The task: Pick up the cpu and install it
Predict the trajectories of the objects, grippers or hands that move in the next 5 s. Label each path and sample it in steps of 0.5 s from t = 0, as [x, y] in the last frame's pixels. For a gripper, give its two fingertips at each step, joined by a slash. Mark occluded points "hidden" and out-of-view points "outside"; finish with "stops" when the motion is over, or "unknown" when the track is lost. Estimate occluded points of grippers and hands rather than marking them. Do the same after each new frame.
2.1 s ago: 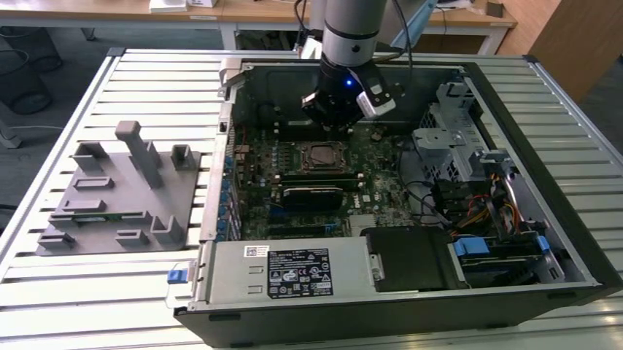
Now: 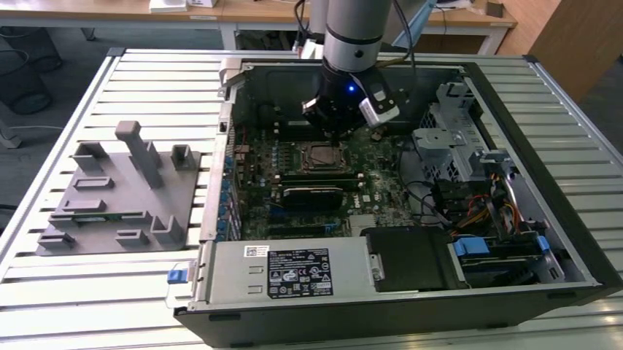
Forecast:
gripper: [332, 148]/[332, 148] [332, 147]/[332, 147] [333, 151]/[332, 151] [333, 154]/[333, 154] [334, 156]/[333, 156] [334, 156]/[334, 156] [334, 160]/[333, 160] [332, 163]/[332, 163] [331, 164]/[330, 164] [326, 166]/[326, 166] [323, 166]/[322, 166]

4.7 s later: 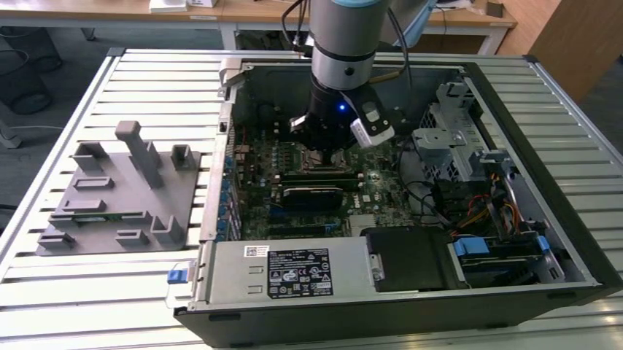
gripper: [324, 166]/[324, 166] [321, 167]/[321, 167] [320, 168]/[319, 168] [318, 170]/[317, 170] [315, 172]/[315, 172] [314, 172]/[313, 172] [312, 171]/[312, 171] [312, 173]/[312, 173] stops

